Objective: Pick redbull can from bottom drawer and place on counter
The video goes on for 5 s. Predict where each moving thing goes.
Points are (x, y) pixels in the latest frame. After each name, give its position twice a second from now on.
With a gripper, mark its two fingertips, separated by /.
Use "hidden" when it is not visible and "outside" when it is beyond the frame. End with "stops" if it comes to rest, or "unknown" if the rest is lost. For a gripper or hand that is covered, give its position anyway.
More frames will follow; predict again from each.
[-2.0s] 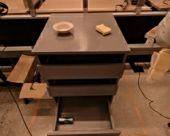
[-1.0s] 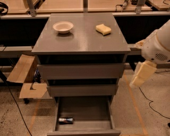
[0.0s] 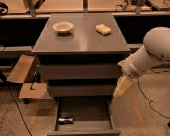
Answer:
robot gripper: (115, 96)/(118, 64) (112, 100)/(115, 69) (109, 104)/(112, 74) (106, 108)/(109, 78) (103, 110)/(107, 81) (100, 112)/(104, 85) (95, 113)/(99, 88) (90, 115)/(94, 91) (88, 117)/(91, 93) (87, 118)/(89, 95) (84, 119)/(86, 97)

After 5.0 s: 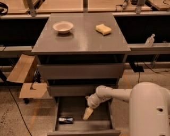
robot gripper: (84, 119)/(86, 97) (83, 120)/(85, 98) (84, 121)/(85, 99) (82, 122)/(83, 101) (79, 123)/(79, 103) (77, 123)/(77, 104) (78, 124)/(78, 104) (74, 124)/(76, 104) (71, 124)/(73, 105) (69, 126)/(70, 107) (67, 124)/(69, 108)

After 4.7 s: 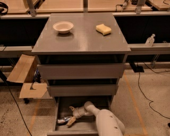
robot gripper: (68, 126)/(70, 107) (67, 123)/(69, 109) (66, 120)/(68, 110) (66, 120)/(68, 110) (66, 120)/(68, 110) (66, 120)/(68, 110) (66, 120)/(68, 110) (66, 120)/(68, 110) (67, 122)/(68, 109) (68, 126)/(69, 108) (68, 126)/(69, 110)

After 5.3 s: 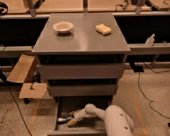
Red Bull can: (65, 119) (64, 122) (65, 123) (65, 123) (65, 123) (65, 123) (65, 123) (65, 123) (65, 123) (65, 123) (63, 123)
robot gripper: (68, 125)/(69, 113) (69, 122)/(69, 118) (69, 123)/(69, 122) (68, 124)/(68, 122) (67, 123)/(68, 121) (67, 125)/(68, 114) (70, 127)/(70, 107) (70, 127)/(69, 107) (71, 126)/(69, 107) (70, 126)/(70, 109) (69, 121)/(69, 111)

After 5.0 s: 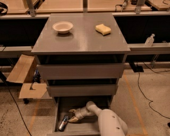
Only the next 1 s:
robot gripper: (69, 121)/(69, 111) (68, 118)/(69, 113) (68, 118)/(68, 115)

